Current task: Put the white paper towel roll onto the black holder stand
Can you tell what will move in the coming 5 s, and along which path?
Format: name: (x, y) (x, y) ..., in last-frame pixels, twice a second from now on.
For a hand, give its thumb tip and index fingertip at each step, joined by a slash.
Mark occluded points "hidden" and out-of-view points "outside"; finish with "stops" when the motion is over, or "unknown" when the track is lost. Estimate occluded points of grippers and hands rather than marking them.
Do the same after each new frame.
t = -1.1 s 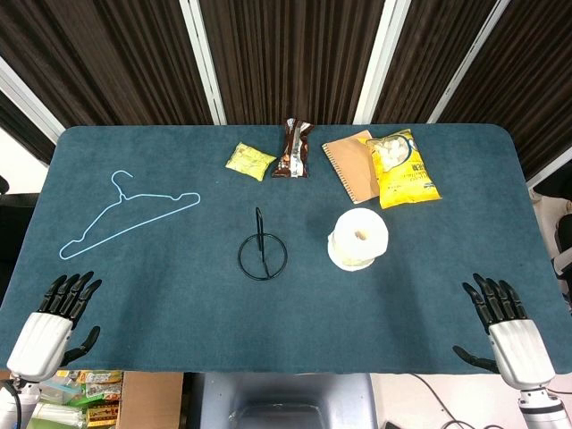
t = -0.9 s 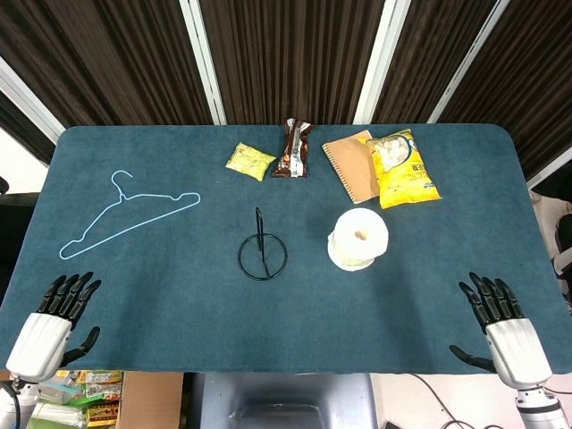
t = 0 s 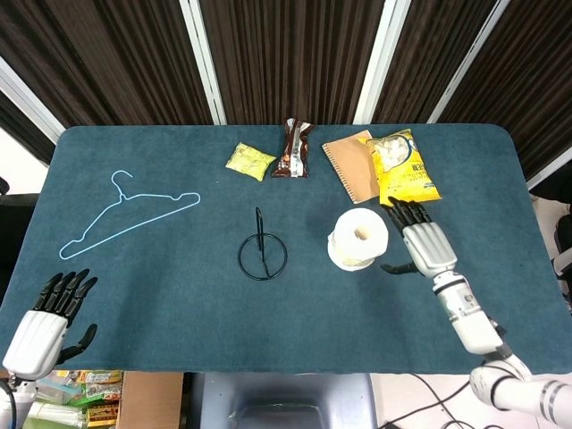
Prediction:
white paper towel roll: (357, 240) (357, 240) (356, 240) (354, 238) (348, 231) (321, 216) (282, 203) (262, 209) (264, 221) (271, 223) (276, 243)
black wire holder stand: (262, 248) (262, 248) (262, 248) (262, 248) (262, 248) (262, 248) (262, 248) (262, 247) (264, 247) (276, 243) (278, 242)
right robot hand: (382, 266)/(382, 206) (374, 260)/(377, 204) (360, 261)/(359, 207) (354, 258)/(356, 208) (348, 253)/(353, 197) (323, 245)/(327, 177) (282, 234)/(284, 161) (263, 237)/(264, 168) (265, 246)/(266, 182) (273, 248)/(274, 180) (296, 247)/(292, 179)

